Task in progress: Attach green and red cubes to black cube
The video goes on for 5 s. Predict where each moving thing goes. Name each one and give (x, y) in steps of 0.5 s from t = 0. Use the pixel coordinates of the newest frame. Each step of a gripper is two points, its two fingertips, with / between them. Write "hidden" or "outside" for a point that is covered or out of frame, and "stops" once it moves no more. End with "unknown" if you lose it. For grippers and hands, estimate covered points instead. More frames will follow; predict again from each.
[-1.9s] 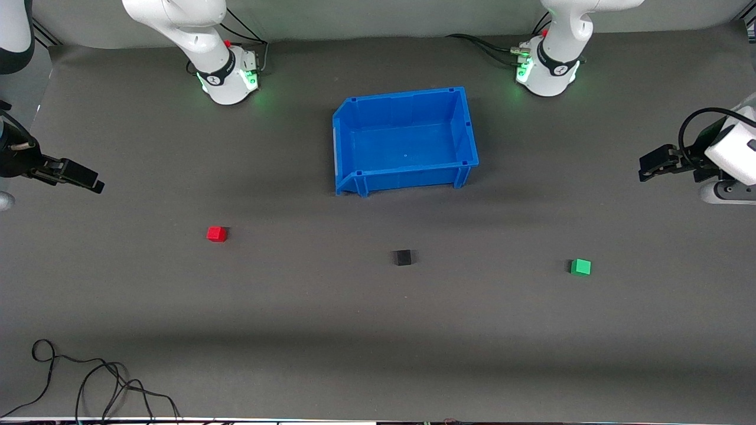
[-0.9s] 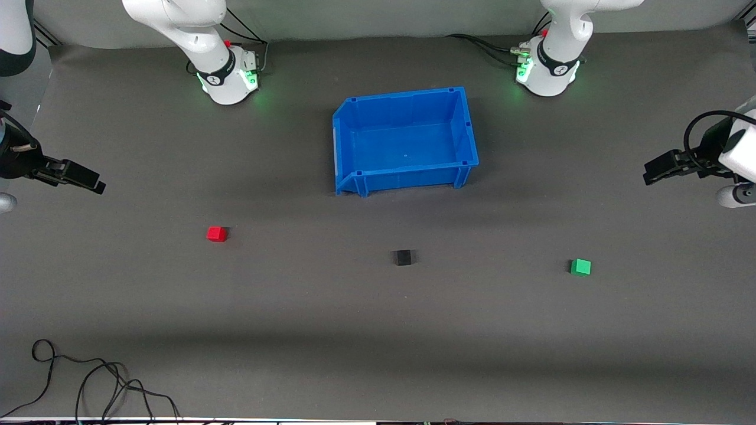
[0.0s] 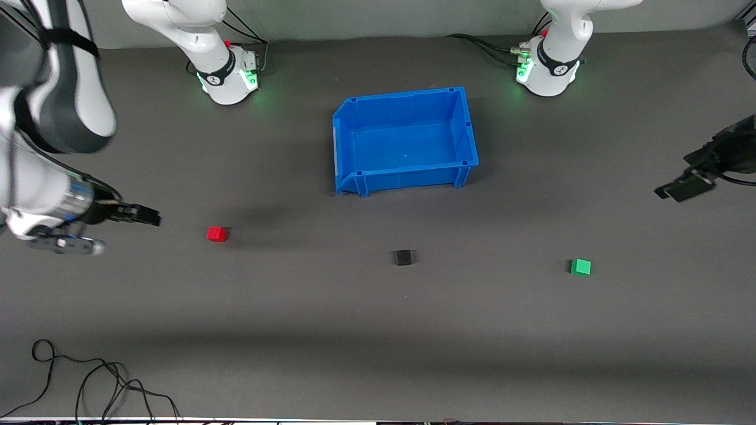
red cube: (216, 234) (216, 234) (216, 234) (216, 234) (216, 234) (221, 236) (242, 244) (264, 253) (304, 259) (347, 261) (365, 254)
green cube: (580, 267) (580, 267) (580, 267) (580, 267) (580, 267) (577, 267) (564, 269) (550, 271) (501, 266) (445, 258) (429, 257)
robot's left gripper: (661, 193)/(687, 162) (666, 229)/(671, 188) (628, 264)/(626, 228) (596, 275)/(592, 243) (579, 277)/(577, 247) (578, 271)/(577, 255) (581, 274)/(580, 261) (560, 280)/(558, 267) (491, 276)/(490, 263) (443, 267)/(441, 255) (427, 265)/(425, 253)
robot's right gripper: (123, 218)/(159, 222) (168, 235)/(200, 237) (191, 242)/(220, 244) (202, 238)/(229, 240) (206, 237)/(227, 238) (211, 238)/(223, 239) (212, 241)/(224, 244) (255, 252)/(262, 261) (305, 262)/(308, 275) (346, 258)/(347, 272) (366, 246)/(366, 259)

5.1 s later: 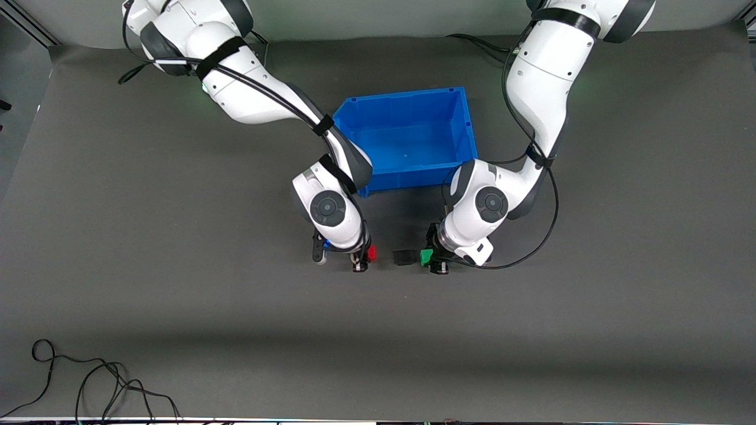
red cube: (369, 253) (374, 268) (383, 261) stops
robot's left gripper: (426, 265)/(425, 253) (425, 267)/(424, 255) (418, 265)/(417, 253) (413, 264)/(412, 252) (413, 263)/(412, 251) (414, 266)/(412, 249) (470, 292)/(467, 260) (566, 279)/(578, 247) (636, 227)/(668, 207) (629, 200)/(676, 197) (630, 188)/(679, 190)
robot's right gripper: (367, 248)/(367, 261) (374, 262)/(372, 275) (385, 251)/(385, 264) (386, 251)/(386, 263) (386, 252)/(386, 265) (388, 254)/(387, 266) (387, 252)/(386, 282) (340, 245)/(344, 282) (241, 199)/(258, 238) (116, 168)/(148, 196) (60, 175)/(100, 189)

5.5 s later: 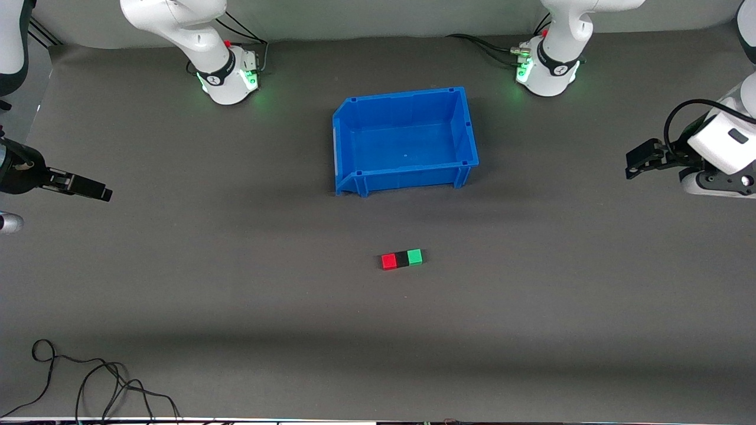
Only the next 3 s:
robot's right gripper: (68, 187)/(109, 196) (71, 193)/(111, 201) (71, 188)/(110, 196) (80, 179)/(122, 185) stops

